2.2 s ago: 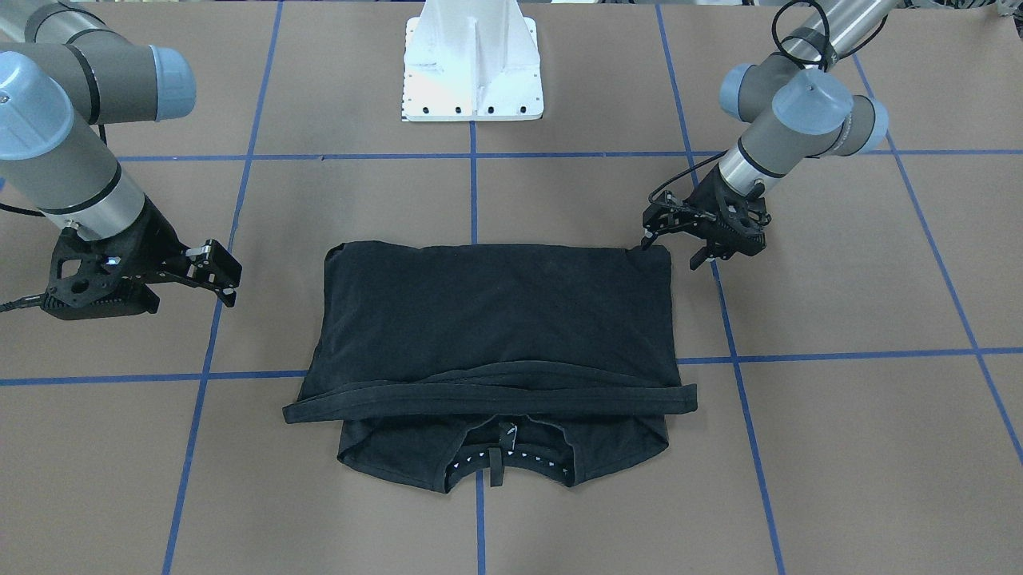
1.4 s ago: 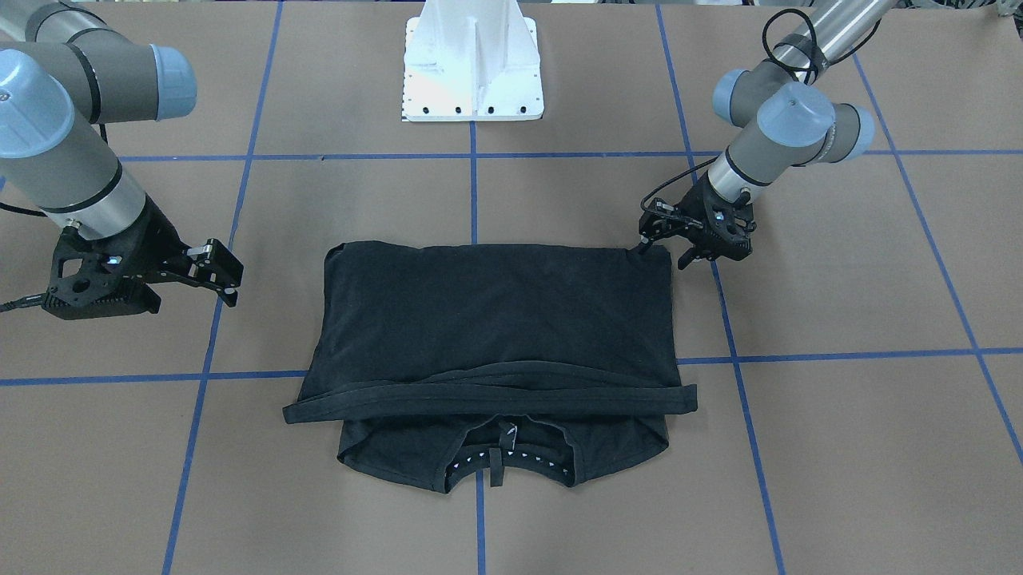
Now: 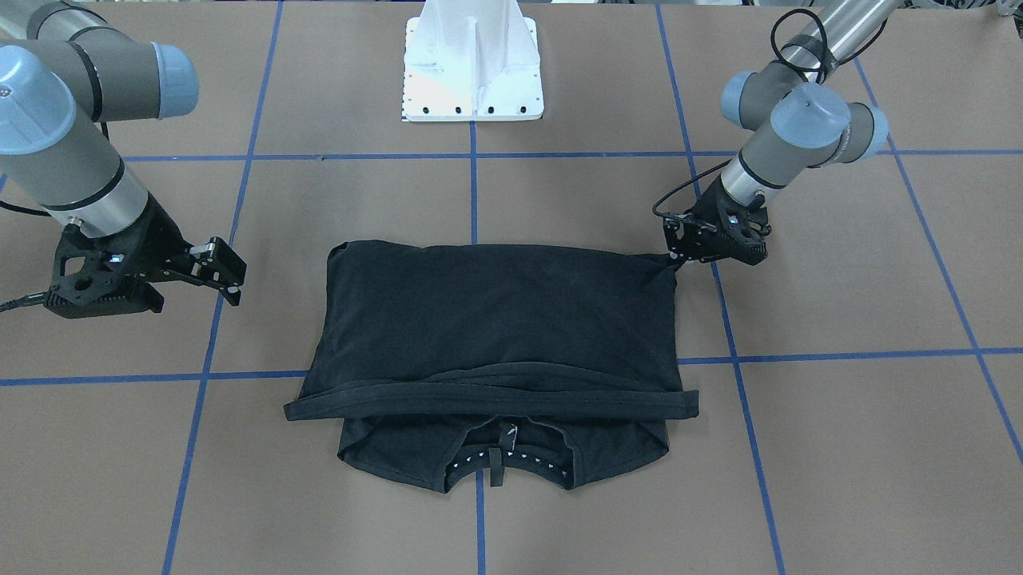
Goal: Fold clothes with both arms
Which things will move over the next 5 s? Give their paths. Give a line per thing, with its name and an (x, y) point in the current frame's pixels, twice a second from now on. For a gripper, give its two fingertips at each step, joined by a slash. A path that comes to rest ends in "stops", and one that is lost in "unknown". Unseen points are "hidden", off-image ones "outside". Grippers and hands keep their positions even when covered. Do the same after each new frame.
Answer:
black T-shirt: (499, 358) (524, 377) (550, 395) (572, 412) (572, 412) (572, 412) (572, 412) (572, 412) (572, 412) (564, 410) (544, 394)
robot's left gripper: (672, 269)/(671, 269) (743, 358)/(742, 358) (778, 463)/(777, 463) (818, 494)/(794, 487) (930, 483)/(860, 454) (930, 470)/(861, 443) stops
robot's right gripper: (236, 301)/(165, 307) (238, 300)/(167, 307) (240, 300)/(169, 307) (254, 302)/(184, 309) (346, 357)/(282, 361) (407, 381)/(353, 372) (427, 373)/(384, 358) (425, 370)/(389, 357) (415, 366)/(404, 362) (406, 356)/(405, 356) (379, 286)/(378, 286)

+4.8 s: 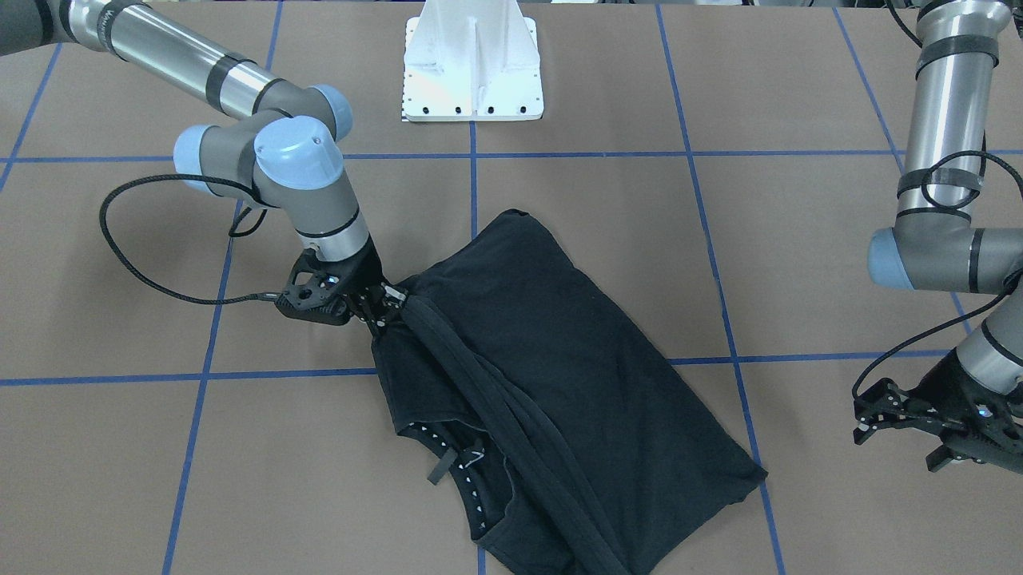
black T-shirt: (550, 406) (536, 380) (522, 355) (510, 332) stops
robot's right gripper: (382, 332)/(381, 332) (396, 232)/(395, 232) (419, 192)/(418, 192) (415, 190)/(413, 190) (421, 213)/(388, 212) (475, 253)/(419, 252) (511, 294)/(455, 291) (491, 311)/(437, 310) (486, 312)/(433, 311) stops

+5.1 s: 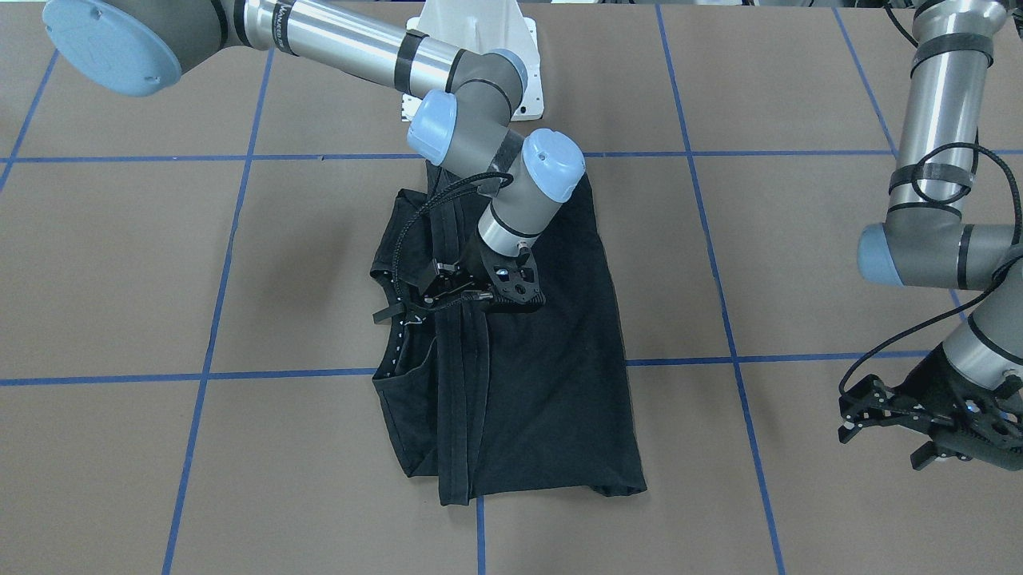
robot's right gripper: (479, 310)/(428, 310) (451, 311)/(400, 314) (393, 312)/(339, 317) (389, 308)/(333, 314) (450, 278)/(393, 279) (465, 238)/(414, 234) (450, 225)/(401, 217) (439, 223)/(392, 214) (393, 215)/(344, 208) (365, 203)/(313, 198) (429, 252)/(375, 252)

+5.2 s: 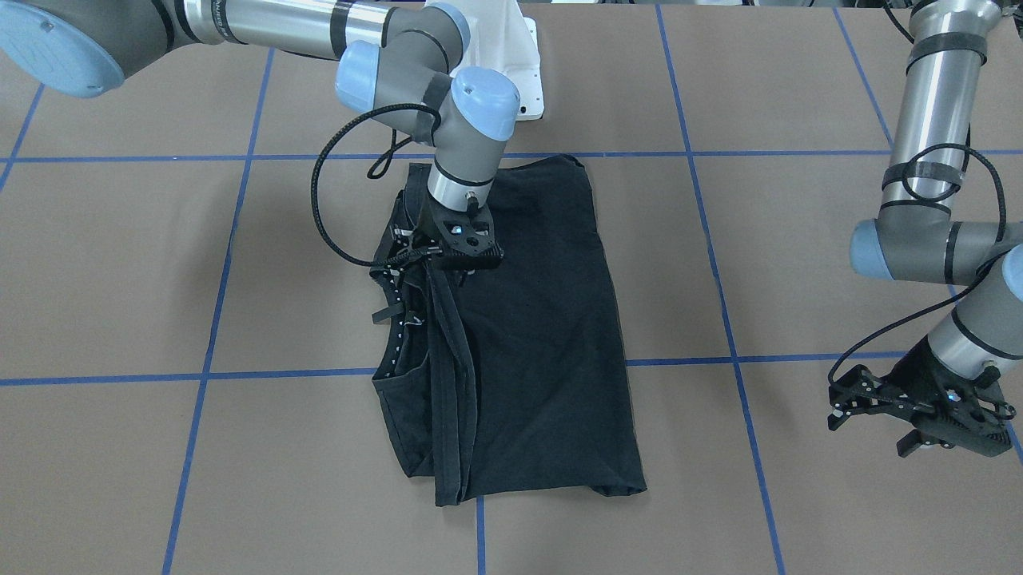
robot's left gripper: (896, 451)/(832, 426) (896, 451)/(832, 426) (896, 451)/(832, 426) (896, 451)/(832, 426) (896, 451)/(831, 426) (881, 431)/(818, 410) (772, 333)/(721, 318) (677, 234)/(634, 222) (616, 179)/(579, 172) (589, 167)/(561, 162) (584, 169)/(563, 165)
robot's right gripper: (456, 286)/(400, 287) (477, 344)/(420, 348) (468, 361)/(412, 365) (427, 384)/(369, 392) (366, 390)/(303, 401) (380, 356)/(314, 364) (382, 264)/(322, 267) (380, 209)/(326, 211) (372, 203)/(320, 208) stops

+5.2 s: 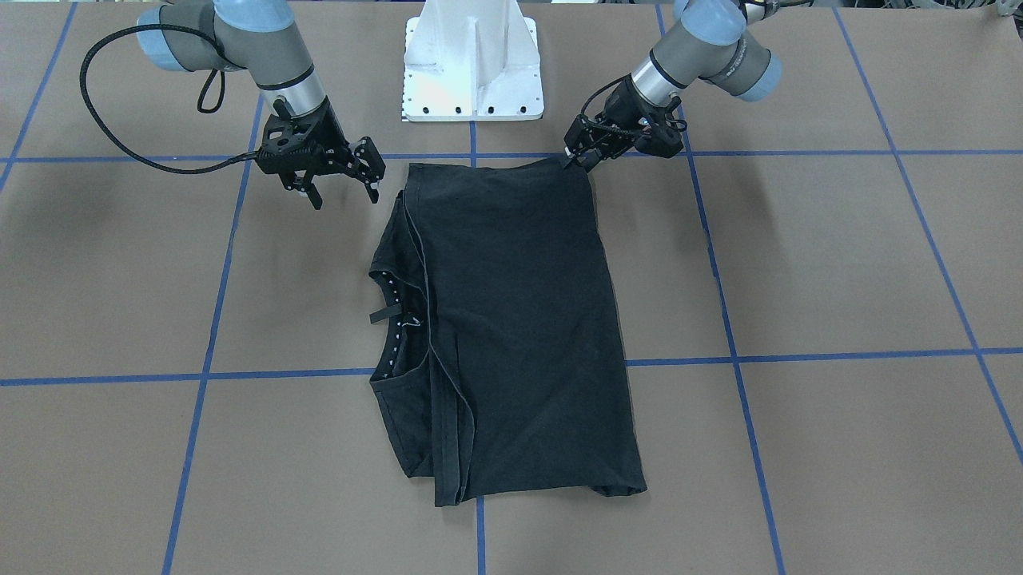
black T-shirt: (507, 331) (507, 331) (507, 331) (507, 331) (507, 331) (507, 331) (507, 331) (507, 331) (507, 331) (506, 329) (498, 276)
robot's left gripper: (583, 170)/(562, 166) (576, 171)/(562, 169) (570, 171)/(569, 171) (570, 171)/(569, 171) (569, 170)/(568, 170) (569, 169)/(568, 169) (569, 169)/(568, 169) (569, 169)/(568, 168) (570, 169)/(569, 168) (566, 162)/(564, 162) (562, 117)/(561, 117)
robot's right gripper: (374, 203)/(322, 209) (373, 203)/(321, 209) (379, 211)/(329, 215) (419, 209)/(373, 207) (434, 201)/(390, 195) (430, 205)/(389, 199) (424, 210)/(389, 204) (422, 211)/(394, 207) (411, 209)/(408, 209) (416, 202)/(413, 202) (412, 160)/(409, 160)

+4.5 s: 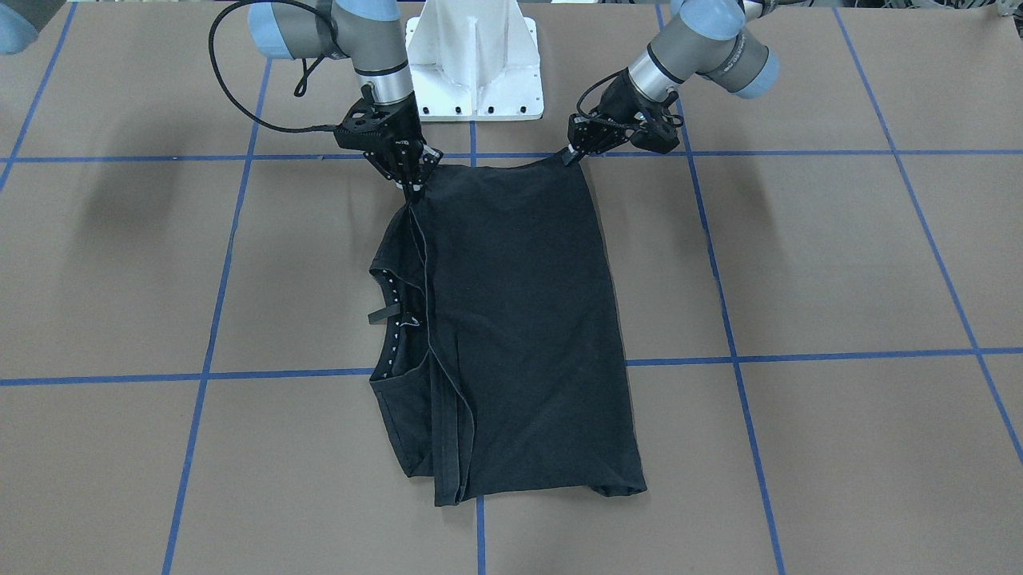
black T-shirt: (507, 331) (498, 278) (493, 245) (493, 264) (494, 283) (494, 299) (494, 310) (494, 320) (494, 337) (495, 345) (496, 346)
robot's left gripper: (566, 163)/(565, 163) (562, 119)/(561, 119) (569, 78)/(567, 78) (574, 117)/(573, 116) (566, 175)/(565, 174) (569, 224)/(568, 223) (581, 282)/(579, 281) (587, 328)/(585, 328) (597, 350)/(595, 350) (604, 359)/(602, 359) (605, 365)/(600, 365)
robot's right gripper: (415, 203)/(412, 203) (412, 163)/(409, 163) (411, 106)/(408, 106) (423, 159)/(420, 159) (418, 209)/(415, 209) (415, 256)/(412, 256) (420, 309)/(416, 308) (420, 339)/(417, 338) (409, 360)/(406, 359) (404, 365)/(401, 364) (400, 374)/(394, 372)

